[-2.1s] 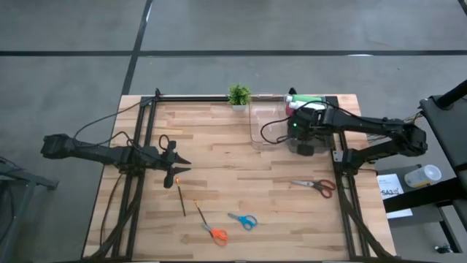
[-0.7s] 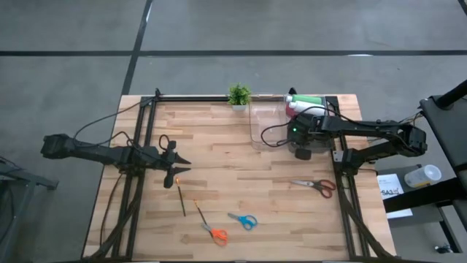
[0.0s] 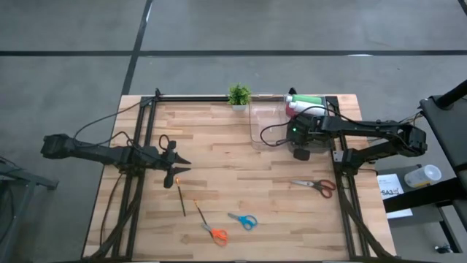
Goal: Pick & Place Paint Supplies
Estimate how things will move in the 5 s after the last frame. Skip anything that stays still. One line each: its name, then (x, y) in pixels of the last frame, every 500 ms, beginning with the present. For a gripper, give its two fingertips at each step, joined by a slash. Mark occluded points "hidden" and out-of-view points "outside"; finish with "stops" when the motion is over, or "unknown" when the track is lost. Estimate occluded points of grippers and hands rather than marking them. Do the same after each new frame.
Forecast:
robot's right gripper: (295, 140)/(295, 140) (295, 140)/(295, 140) (295, 141)/(296, 135) (293, 136)/(295, 130) (288, 136)/(289, 129) (272, 151)/(273, 145) (271, 158)/(272, 151) stops

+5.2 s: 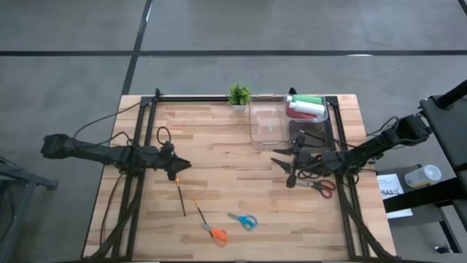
black paintbrush with orange bristles: (181, 197) (181, 197) (181, 197) (181, 197) (181, 197) (181, 197) (180, 198) (179, 198) (181, 200) (188, 200) (204, 190)
robot's left gripper: (190, 163)/(191, 166) (186, 162)/(188, 163) (178, 184)/(182, 184) (175, 185)/(180, 185) (175, 179)/(180, 179) (175, 179)/(180, 179) (178, 179)/(180, 179) (179, 179)/(180, 179) (182, 179)/(182, 179) (187, 181)/(188, 181) (203, 172)/(204, 172)

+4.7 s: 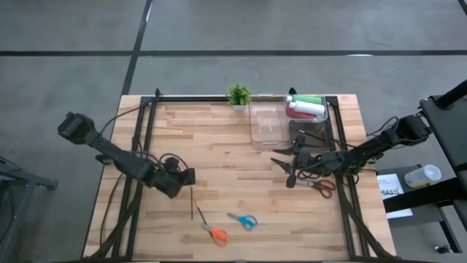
black paintbrush with orange bristles: (192, 199) (212, 184) (237, 184) (254, 184) stops
robot's left gripper: (192, 179)/(193, 179) (211, 164)/(212, 164) (236, 163)/(237, 163) (257, 165)/(258, 165) (255, 165)/(256, 165) (253, 165)/(254, 164) (251, 166)/(252, 165) (248, 167)/(249, 167) (248, 167)/(249, 167) (246, 167)/(251, 166) (249, 161)/(253, 161)

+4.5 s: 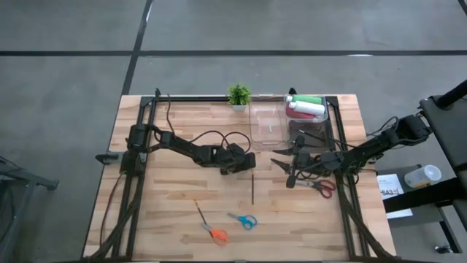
robot's left gripper: (246, 167)/(251, 166) (249, 161)/(253, 161) (249, 147)/(253, 151) (234, 134)/(238, 139) (217, 135)/(218, 140) (213, 138)/(214, 144) (212, 139)/(214, 145) (212, 139)/(214, 144) (212, 141)/(213, 146) (206, 148)/(208, 153) (202, 151)/(204, 156)

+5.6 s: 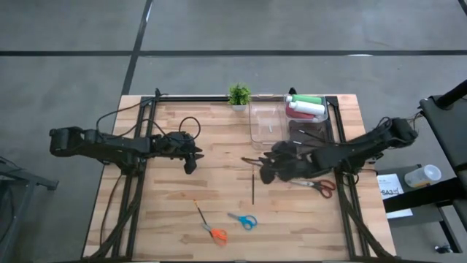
black paintbrush with orange bristles: (253, 185) (253, 185) (253, 185) (253, 185) (253, 185) (255, 185) (259, 185) (263, 185) hidden hidden hidden
robot's right gripper: (260, 158)/(264, 154) (250, 164)/(256, 160) (251, 166)/(256, 163) (252, 168)/(257, 166) (252, 169)/(258, 166) (253, 169)/(257, 166) (254, 168)/(255, 168) (255, 169)/(255, 169) (252, 166)/(252, 166) (261, 157)/(261, 157) (293, 149)/(293, 149)

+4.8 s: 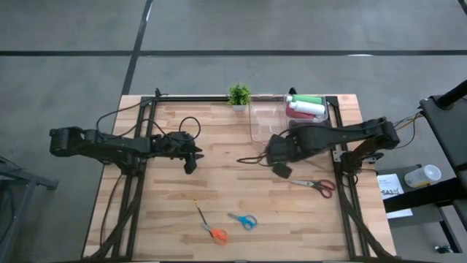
robot's right gripper: (283, 151)/(283, 151) (304, 143)/(304, 142) (299, 135)/(299, 135) (294, 134)/(294, 134) (296, 137)/(296, 137) (293, 136)/(293, 136) (292, 138)/(293, 137) (291, 138)/(292, 134) (288, 133)/(289, 129) (277, 148)/(278, 144) (271, 182)/(272, 178)

